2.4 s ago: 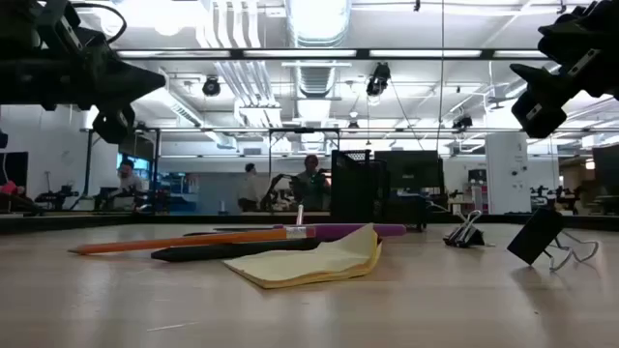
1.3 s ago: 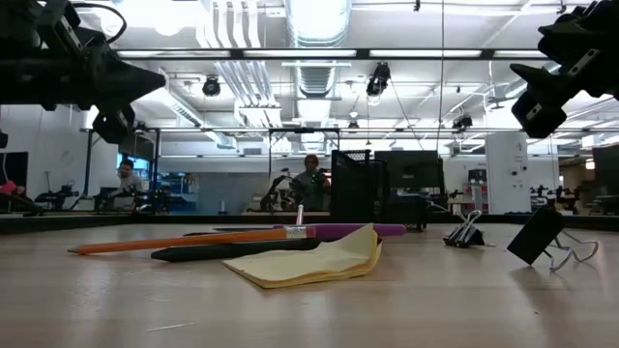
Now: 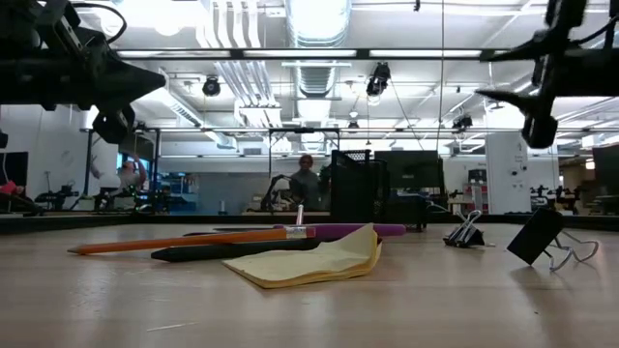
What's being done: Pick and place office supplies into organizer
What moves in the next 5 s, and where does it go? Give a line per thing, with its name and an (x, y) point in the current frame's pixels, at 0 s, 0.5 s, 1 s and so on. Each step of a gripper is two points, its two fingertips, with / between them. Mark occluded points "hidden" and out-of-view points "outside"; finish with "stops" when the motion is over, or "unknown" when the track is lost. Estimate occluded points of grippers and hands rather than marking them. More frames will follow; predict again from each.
black mesh desk organizer: (373, 195) (373, 195) (373, 195) (371, 195) (362, 192) (356, 193) (356, 197) (357, 201) stops
right gripper: (486, 58)/(475, 92) (470, 158)/(484, 184) (440, 179)/(458, 206) (407, 182)/(426, 206) (379, 187)/(398, 199) (362, 177)/(377, 181) (350, 155)/(361, 158) (338, 134)/(344, 136) (384, 137)/(391, 135) (451, 158)/(462, 152) (451, 182)/(468, 179)

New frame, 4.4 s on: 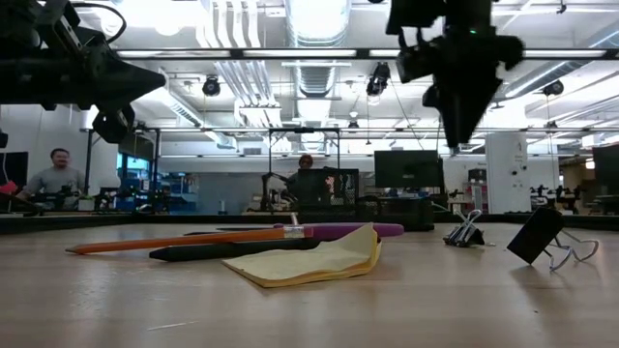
black binder clip: (467, 228) (467, 228) (467, 228) (466, 227) (426, 209) (366, 197) (331, 197) (322, 202) (319, 210) (317, 217) (316, 219)
right gripper: (451, 153)/(461, 147) (451, 177)/(467, 173) (451, 201)/(473, 200) (455, 220)/(472, 220) (421, 207)/(429, 207) (363, 195)/(369, 195) (328, 196)/(335, 196) (347, 195)/(357, 199) (393, 194)/(408, 203) (438, 194)/(458, 208) (457, 191)/(483, 207)

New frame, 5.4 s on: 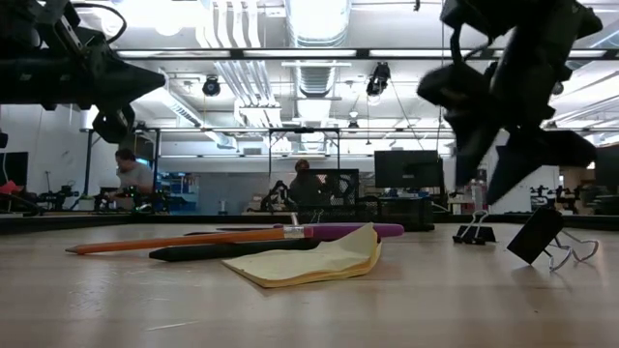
black binder clip: (474, 231) (474, 231) (474, 231) (453, 226) (404, 212) (354, 199) (335, 198) (336, 207) (337, 215) stops
right gripper: (458, 189)/(488, 204) (470, 210)/(496, 224) (470, 223)/(485, 231) (451, 219)/(459, 221) (400, 205)/(408, 208) (349, 192)/(356, 195) (362, 182)/(380, 187) (417, 174)/(455, 184) (472, 166)/(530, 180) (512, 190)/(591, 210) (524, 224)/(601, 248)

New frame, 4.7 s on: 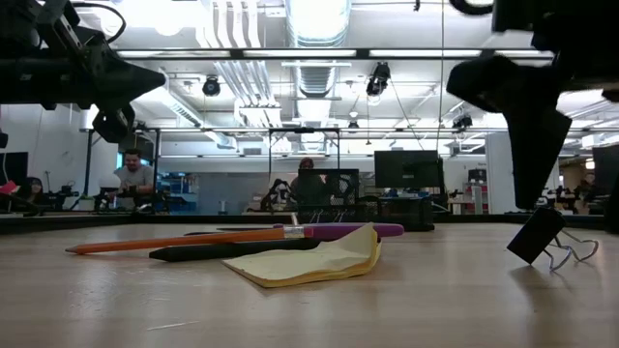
large black binder clip: (547, 240) (547, 240) (542, 238) (461, 194) (355, 158) (339, 187) (335, 197) (334, 202) stops
right gripper: (524, 208)/(611, 231) (523, 235)/(594, 259) (516, 259)/(546, 259) (444, 210)/(457, 212) (342, 168)/(350, 169) (326, 190)/(333, 192) (324, 190)/(332, 189) (338, 191)/(346, 192) (350, 202)/(360, 204) (351, 219)/(364, 220) (352, 232)/(364, 234)

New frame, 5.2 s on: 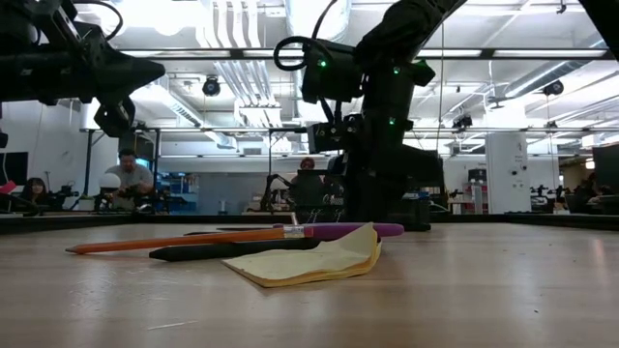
right gripper: (353, 237)/(365, 238) (356, 232)/(362, 233) (342, 201)/(347, 201) (328, 169)/(333, 169) (324, 194)/(332, 193) (321, 218)/(332, 217) (321, 231)/(333, 229) (321, 238)/(333, 236) (323, 238)/(330, 237) (322, 234)/(328, 234) (308, 181)/(313, 182)

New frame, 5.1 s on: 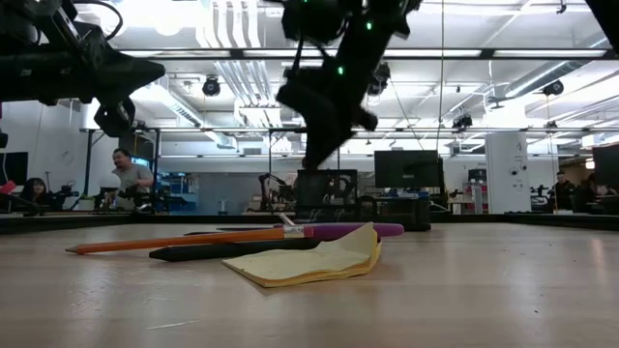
right gripper: (305, 170)/(310, 171) (304, 182)/(314, 181) (300, 235)/(312, 233) (297, 236)/(314, 234) (295, 238)/(315, 236) (298, 229)/(312, 227) (299, 224)/(310, 223) (296, 227)/(308, 226) (296, 233)/(308, 232) (300, 238)/(309, 237) (302, 238)/(308, 237)

